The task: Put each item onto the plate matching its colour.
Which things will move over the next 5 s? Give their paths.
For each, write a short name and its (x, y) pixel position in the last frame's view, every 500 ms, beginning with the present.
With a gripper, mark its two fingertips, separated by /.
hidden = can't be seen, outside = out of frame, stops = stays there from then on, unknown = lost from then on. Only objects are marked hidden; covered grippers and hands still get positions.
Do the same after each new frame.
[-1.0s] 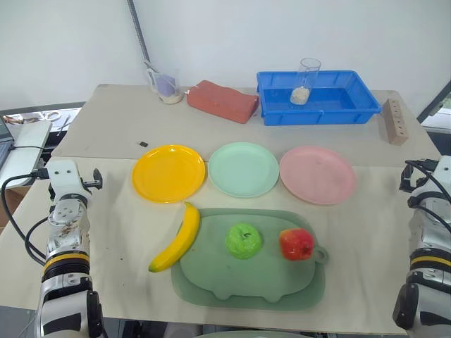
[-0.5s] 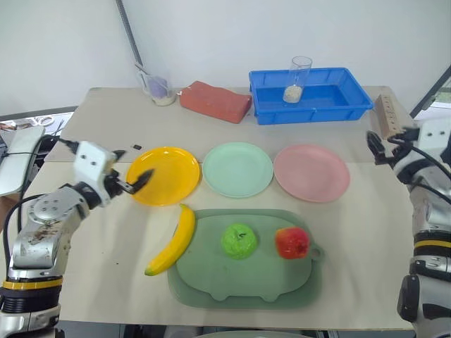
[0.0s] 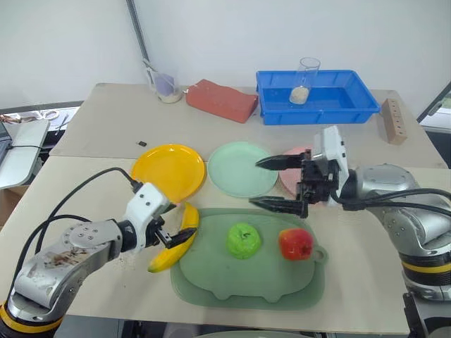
yellow banana: (179, 242) (184, 232) (150, 160) (165, 152) (170, 170) (169, 175) stops
green apple: (243, 241) (243, 241) (243, 241) (243, 241) (243, 241) (243, 241) (244, 241) (243, 228) (233, 168) (234, 158) (241, 151)
left gripper: (197, 229)/(176, 205) (192, 238)/(179, 225) (159, 168)/(143, 159) (175, 156)/(161, 148) (178, 172)/(156, 155) (211, 224)/(209, 189) (230, 252)/(236, 216) (235, 240)/(239, 211) (232, 177)/(226, 156) (241, 169)/(231, 145) (230, 231)/(237, 194)
right gripper: (249, 201)/(255, 164) (230, 218)/(232, 175) (226, 188)/(236, 150) (222, 163)/(239, 132) (228, 163)/(246, 132) (267, 208)/(279, 173) (281, 245)/(289, 204) (282, 241)/(294, 203) (278, 200)/(297, 167) (278, 192)/(300, 165) (298, 239)/(310, 207)

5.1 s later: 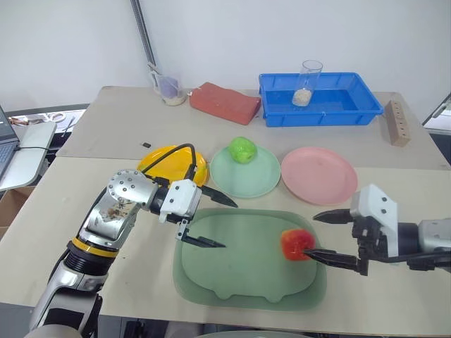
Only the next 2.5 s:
green apple: (242, 150) (239, 151) (237, 152) (236, 152) (234, 152) (231, 151)
red apple: (297, 244) (297, 244) (308, 206) (320, 174) (321, 169) (320, 168)
left gripper: (226, 246)/(238, 207) (229, 252)/(241, 211) (240, 221)/(244, 181) (255, 186)/(249, 151) (193, 157)/(172, 138) (102, 130)/(65, 129)
right gripper: (303, 251)/(312, 218) (298, 259)/(305, 227) (305, 220)/(319, 197) (314, 184)/(336, 168) (343, 175)/(371, 166) (378, 173)/(412, 169)

